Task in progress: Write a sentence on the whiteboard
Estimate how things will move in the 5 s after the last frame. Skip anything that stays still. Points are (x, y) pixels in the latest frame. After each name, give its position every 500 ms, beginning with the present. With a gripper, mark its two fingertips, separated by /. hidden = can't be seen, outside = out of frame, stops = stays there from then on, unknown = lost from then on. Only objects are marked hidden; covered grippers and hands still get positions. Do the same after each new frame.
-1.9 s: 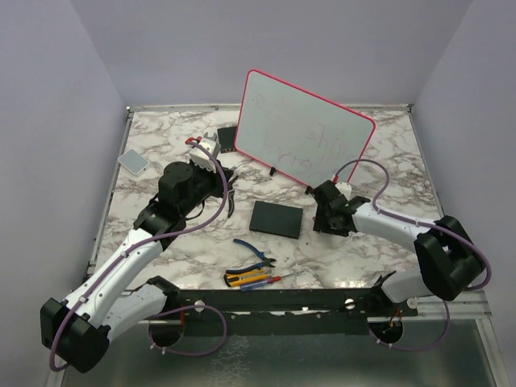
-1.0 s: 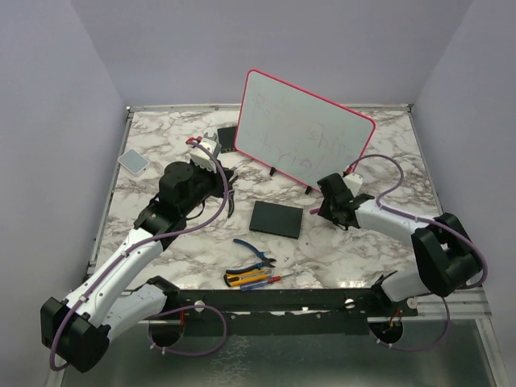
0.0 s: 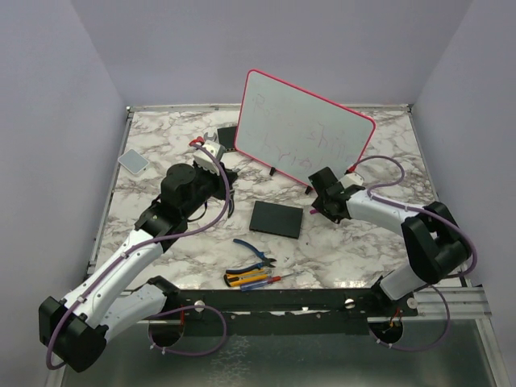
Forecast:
white marker pen: (231, 175) (232, 176) (233, 177) (254, 187) (260, 190) (265, 192) (268, 192) stops
magenta marker cap: (315, 211) (317, 214) (317, 211) (306, 182) (297, 177) (290, 173) (288, 173) (287, 173) stops
robot's left gripper: (234, 171)/(236, 172) (236, 172)/(237, 173) (236, 174)/(238, 175) (260, 190)/(261, 191) (268, 196)/(270, 197) (267, 190)/(269, 190) stops
robot's right gripper: (319, 205)/(328, 211) (319, 208)/(323, 211) (321, 205)/(321, 206) (307, 173)/(307, 173) (296, 169)/(297, 169) (291, 170)/(292, 170) (290, 171)/(290, 171) (288, 170)/(288, 171) stops

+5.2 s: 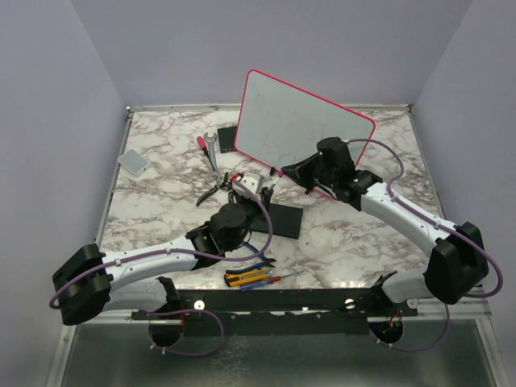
white marker pen: (270, 189) (270, 189) (270, 189) (270, 189) (271, 188) (271, 185) (270, 180) (267, 177) (260, 177) (255, 177) (271, 191)
magenta marker cap: (282, 173) (282, 173) (281, 173) (280, 173) (280, 173) (279, 172) (279, 168) (275, 164) (268, 164) (268, 169) (285, 189)
robot's left gripper: (270, 188)/(272, 189) (269, 187)/(271, 187) (269, 186)/(271, 187) (269, 187)/(270, 187) (270, 186)/(271, 186) (271, 181)/(273, 181) (272, 178)/(273, 178) (264, 175)/(266, 175) (260, 175)/(262, 175) (255, 176)/(256, 176) (265, 190)/(266, 191)
robot's right gripper: (284, 171)/(284, 171) (284, 170)/(284, 170) (283, 171)/(283, 171) (282, 172)/(282, 173) (280, 174)/(280, 175) (282, 169)/(282, 169) (282, 167)/(282, 168) (261, 186)/(261, 186) (280, 183)/(284, 187) (311, 158)/(326, 164) (297, 192)/(300, 189)

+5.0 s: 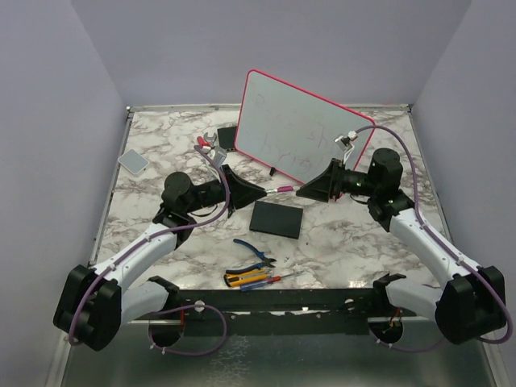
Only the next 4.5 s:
white marker pen: (271, 191) (271, 197) (271, 199) (271, 200) (271, 201) (266, 194) (233, 199) (235, 216) (239, 222) (239, 222)
magenta marker cap: (285, 189) (286, 196) (286, 198) (286, 199) (286, 201) (281, 192) (244, 191) (241, 204) (247, 206) (247, 206)
robot's left gripper: (266, 190)/(266, 191) (267, 195)/(267, 196) (267, 196)/(268, 197) (268, 198)/(268, 199) (269, 200)/(270, 201) (271, 198)/(271, 199) (236, 196)/(237, 196) (233, 209)/(236, 209) (219, 200)/(245, 201) (161, 148)/(189, 139)
robot's right gripper: (297, 192)/(300, 189) (290, 197)/(290, 194) (287, 198)/(287, 196) (286, 199)/(286, 199) (285, 201)/(285, 201) (275, 202)/(278, 192) (304, 171)/(327, 169) (326, 173)/(354, 178) (351, 161)/(381, 169) (377, 154)/(406, 166)

